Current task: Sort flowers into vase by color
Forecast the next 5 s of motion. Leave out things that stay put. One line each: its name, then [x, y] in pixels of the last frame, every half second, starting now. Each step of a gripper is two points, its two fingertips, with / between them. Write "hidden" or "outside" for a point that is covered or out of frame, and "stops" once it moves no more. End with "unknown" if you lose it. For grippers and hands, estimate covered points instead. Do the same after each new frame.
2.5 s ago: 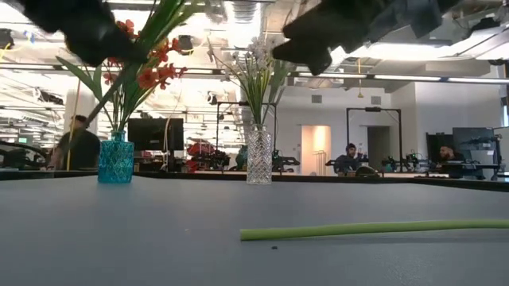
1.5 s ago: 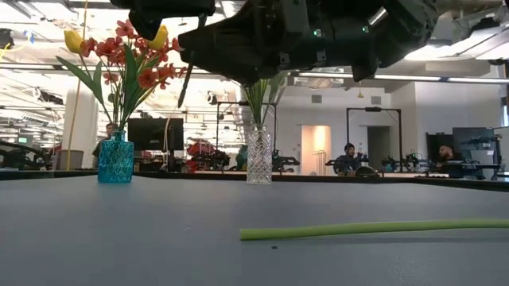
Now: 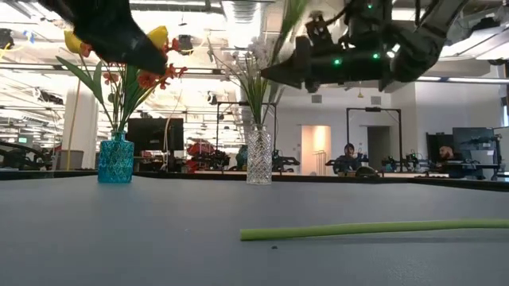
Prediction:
white flower bunch with grassy leaves: [285, 38] [279, 49] [273, 58] [269, 64] [271, 66] [265, 68] [260, 70] [260, 71] stops
robot's left gripper: [165, 71]/[165, 63] [168, 104]/[169, 101] [175, 106]/[178, 104] [177, 105]/[180, 102] [177, 106]/[179, 102] [176, 106]/[179, 102] [176, 107]/[178, 103] [176, 107]/[177, 103] [175, 108]/[175, 104] [175, 108]/[175, 104] [170, 106]/[169, 101]
robot's right gripper: [258, 73]/[259, 74] [257, 97]/[258, 97] [260, 106]/[261, 106] [258, 115]/[259, 115] [257, 117]/[260, 117] [254, 124]/[259, 124] [257, 126]/[262, 126] [259, 122]/[264, 122] [271, 131]/[277, 131] [280, 133]/[285, 133] [311, 130]/[317, 127]

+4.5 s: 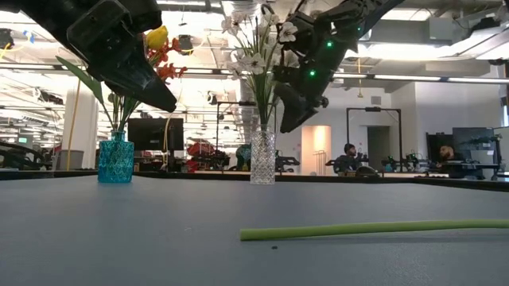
white flower bunch with grassy leaves: [262, 75] [262, 75] [262, 75] [262, 75] [261, 73] [259, 71] [260, 84] stops
robot's left gripper: [175, 108]/[175, 104] [170, 106]/[169, 101] [170, 105]/[169, 100] [170, 104]/[169, 99] [170, 104]/[168, 99] [173, 81]/[170, 76] [174, 74]/[170, 68] [173, 75]/[170, 68] [172, 76]/[168, 70] [171, 77]/[166, 70] [163, 59]/[151, 43]
robot's right gripper: [280, 133]/[285, 133] [311, 130]/[317, 127] [281, 119]/[283, 119] [248, 95]/[248, 95] [249, 88]/[249, 88] [248, 76]/[248, 76] [249, 92]/[249, 92] [248, 101]/[248, 101] [252, 108]/[252, 108] [290, 116]/[291, 116] [365, 88]/[352, 99]

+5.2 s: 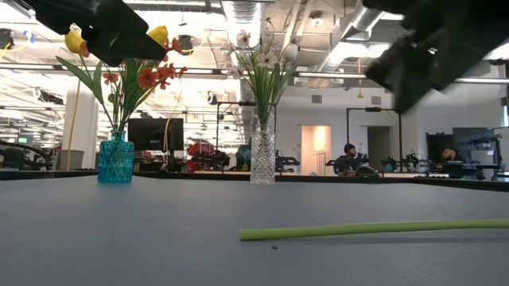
pale blue tulip: [390, 227] [390, 227] [457, 164] [329, 133] [268, 115] [264, 118] [258, 113] [256, 69] [255, 30] [258, 31] [281, 37]
robot's left gripper: [164, 54]/[148, 33] [167, 50]/[148, 30] [169, 55]/[150, 35] [215, 93]/[212, 61] [236, 123]/[240, 92] [244, 130]/[246, 115] [245, 122]/[245, 122] [259, 106]/[259, 106] [257, 36]/[257, 36] [257, 41]/[257, 41] [255, 47]/[256, 45]
robot's right gripper: [431, 89]/[396, 112] outside outside [311, 131]/[311, 130] [272, 108]/[271, 108] [274, 116]/[274, 115] [272, 106]/[264, 90] [327, 107]/[313, 88] [306, 41]/[303, 54] outside/[255, 17] [253, 9]/[253, 10]

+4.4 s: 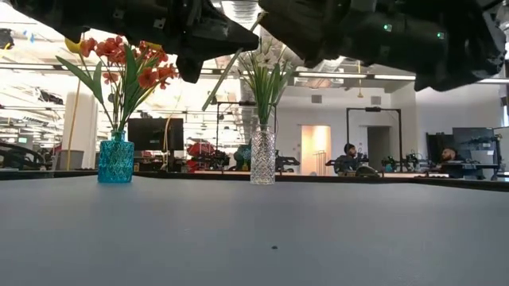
white flower bunch with grassy leaves: [263, 86] [263, 86] [263, 86] [263, 86] [263, 86] [263, 86] [257, 85] [268, 86] [253, 86] [246, 86] [268, 85]
white flower bunch with grassy leaves: [264, 91] [264, 91] [264, 91] [264, 91] [264, 91] [264, 91] [255, 91] [266, 91] [252, 91] [245, 92] [269, 90]
pale blue tulip: [253, 30] [276, 35] [299, 41] [322, 46] [306, 49] [305, 49] [303, 54] [302, 54] [294, 59] [289, 64] [293, 67]
robot's left gripper: [257, 40]/[257, 40] [256, 43]/[256, 43] [217, 53]/[220, 44] [211, 55]/[214, 46] [209, 61]/[211, 52] stops
robot's right gripper: [260, 3]/[258, 21] [252, 9]/[252, 11] [310, 54]/[310, 54] [304, 62]/[304, 63] [286, 68]/[286, 69] [286, 69]/[286, 69] [284, 75]/[284, 76] [283, 76]/[284, 77] [272, 83]/[273, 83] [279, 80]/[279, 80] [281, 87]/[281, 88]

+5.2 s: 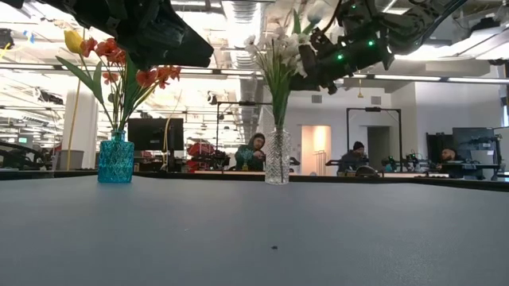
pale blue tulip: [295, 68] [293, 79] [289, 95] [286, 99] stops
robot's left gripper: [209, 61]/[212, 53] [209, 61]/[212, 53] [208, 62]/[211, 54] [208, 62]/[211, 54] [207, 65]/[209, 56] [202, 68]/[203, 61] [181, 8]/outside [148, 36]/[134, 20] [144, 70]/[134, 58] [136, 88]/[132, 80] [130, 76]/[124, 66]
robot's right gripper: [282, 88]/[282, 89] [284, 100]/[284, 100] [280, 119]/[281, 119] [281, 117]/[283, 118] [279, 113]/[286, 116] [295, 103]/[303, 106] [320, 80]/[323, 87] [353, 75]/[349, 83] [352, 91]/[350, 96] [367, 115]/[367, 118] [390, 139]/[389, 140]

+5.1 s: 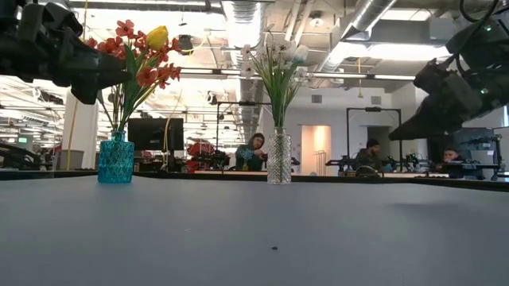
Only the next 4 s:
robot's right gripper: [390, 138]/[389, 139] [395, 148]/[394, 149] stops

